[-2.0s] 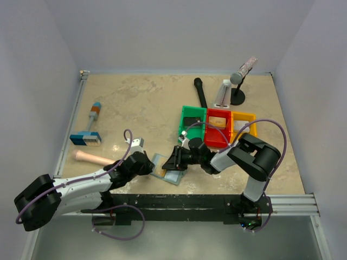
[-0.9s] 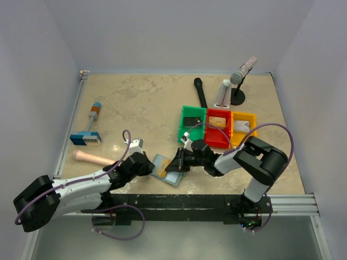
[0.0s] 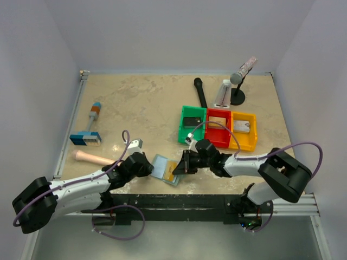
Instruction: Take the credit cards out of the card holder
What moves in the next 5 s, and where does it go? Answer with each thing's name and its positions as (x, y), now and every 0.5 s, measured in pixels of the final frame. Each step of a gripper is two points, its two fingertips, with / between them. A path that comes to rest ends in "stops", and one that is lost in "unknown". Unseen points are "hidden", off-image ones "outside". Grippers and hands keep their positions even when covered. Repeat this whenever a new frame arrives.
gold credit card: (170, 171) (172, 167) (172, 160) (173, 158) (172, 158) (170, 158) (170, 164) (172, 167) (174, 168) (174, 168) (197, 149)
robot's left gripper: (153, 167)/(153, 167) (149, 167)/(154, 166) (155, 156)/(161, 156) (161, 153)/(166, 157) (164, 156)/(168, 159) (166, 158)/(166, 158) (167, 163)/(167, 163) (168, 166)/(168, 166) (170, 168)/(170, 168) (170, 167)/(170, 167) (159, 152)/(163, 156)
robot's right gripper: (173, 173)/(173, 173) (176, 170)/(176, 170) (175, 163)/(175, 163) (175, 161)/(175, 161) (173, 161)/(173, 161) (172, 162)/(173, 161) (179, 160)/(182, 158) (182, 166)/(186, 163) (180, 165)/(182, 162) (180, 164)/(180, 164) (196, 150)/(196, 150)

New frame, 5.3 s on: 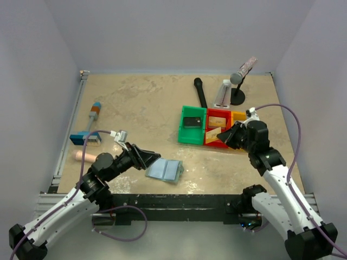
gold credit card: (213, 135) (220, 126) (218, 118) (217, 118) (217, 118) (217, 118) (217, 119) (217, 120) stops
robot's right gripper: (218, 135)/(218, 135) (226, 124)/(226, 124) (222, 118)/(222, 118) (221, 117)/(221, 117) (222, 117)/(222, 117) (223, 117)/(224, 118) (222, 116)/(226, 118) (223, 113)/(228, 117) (217, 124)/(217, 124) (221, 128)/(221, 128) (221, 127)/(221, 127)

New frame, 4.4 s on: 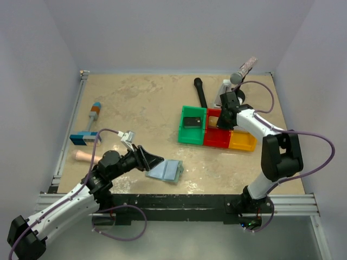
robot's left gripper: (158, 157)/(163, 158) (157, 158)/(163, 158) (144, 158)/(154, 156) (141, 164)/(151, 161) (141, 166)/(151, 163) (144, 167)/(153, 165) (149, 169)/(157, 167) (152, 170)/(160, 169) (153, 171)/(161, 170) (154, 171)/(161, 170) (159, 173)/(166, 172)
robot's right gripper: (221, 128)/(221, 128) (221, 128)/(221, 128) (207, 140)/(212, 140) (176, 167)/(187, 161) (178, 168)/(188, 164) (183, 168)/(185, 168) stops

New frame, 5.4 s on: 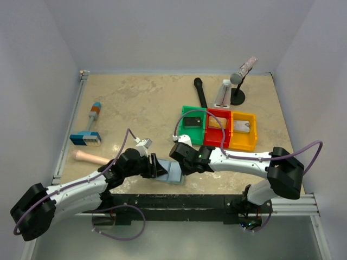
robot's left gripper: (161, 172)/(167, 172) (151, 174)/(159, 173) (155, 173)/(163, 173) (154, 173)/(162, 173) (157, 174)/(165, 174) (163, 171)/(169, 172) (165, 170)/(171, 171) (168, 168)/(174, 170) (160, 167)/(168, 168) (160, 170)/(168, 171) (158, 170)/(167, 171)
robot's right gripper: (185, 170)/(185, 170) (185, 170)/(185, 170) (185, 170)/(185, 170) (185, 170)/(185, 170) (185, 170)/(185, 170) (184, 171)/(184, 171) (186, 172)/(186, 172) (188, 173)/(188, 173) (191, 173)/(191, 173) stops

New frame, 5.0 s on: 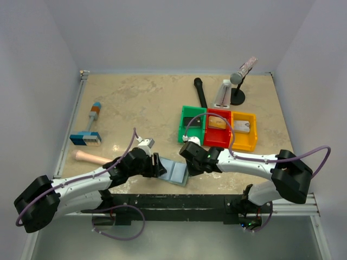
robot's left gripper: (158, 170)/(167, 171) (161, 171)/(169, 172) (168, 173)/(175, 175) (174, 170)/(181, 173) (154, 172)/(166, 172) (154, 174)/(165, 175) (156, 177)/(167, 178) (160, 177)/(169, 179) (167, 172)/(175, 175) (171, 173)/(178, 175) (160, 166)/(169, 167)

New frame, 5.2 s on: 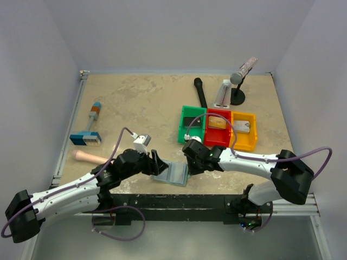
robot's left gripper: (159, 163)/(168, 165) (165, 168)/(175, 171) (169, 169)/(179, 174) (168, 169)/(178, 174) (169, 170)/(179, 175) (168, 169)/(177, 173) (159, 166)/(169, 169) (157, 164)/(165, 166) (170, 171)/(175, 173) (167, 167)/(171, 168) (164, 169)/(166, 170)
robot's right gripper: (190, 172)/(190, 172) (187, 170)/(187, 170) (186, 170)/(186, 170) (186, 170)/(186, 170) (184, 169)/(184, 169) (184, 169)/(184, 169) (184, 169)/(184, 169) (186, 170)/(186, 170) (192, 173)/(197, 172) (185, 167)/(187, 167) (173, 173)/(173, 173)

